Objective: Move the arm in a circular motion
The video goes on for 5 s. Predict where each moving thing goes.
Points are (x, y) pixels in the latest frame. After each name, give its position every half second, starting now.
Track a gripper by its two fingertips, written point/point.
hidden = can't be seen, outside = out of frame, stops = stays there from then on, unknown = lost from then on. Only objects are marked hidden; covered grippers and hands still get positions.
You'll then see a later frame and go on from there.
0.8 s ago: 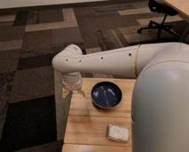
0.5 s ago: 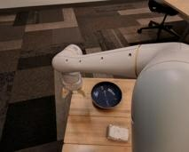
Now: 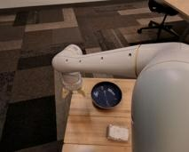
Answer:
robot's right gripper: (67, 101)/(85, 99) (67, 101)/(85, 99) (67, 101)/(85, 99) (67, 101)/(85, 99) (67, 101)/(85, 99) (67, 101)/(85, 99) (67, 101)/(85, 98) (67, 99)/(85, 97) (72, 95)/(89, 93) (83, 92)/(99, 90) (97, 91)/(114, 90)

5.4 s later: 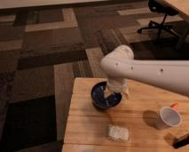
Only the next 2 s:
robot's right gripper: (107, 99)/(126, 100) (96, 113)/(117, 113) (68, 112)/(88, 105) (70, 99)/(86, 92) (83, 89)/(98, 82)

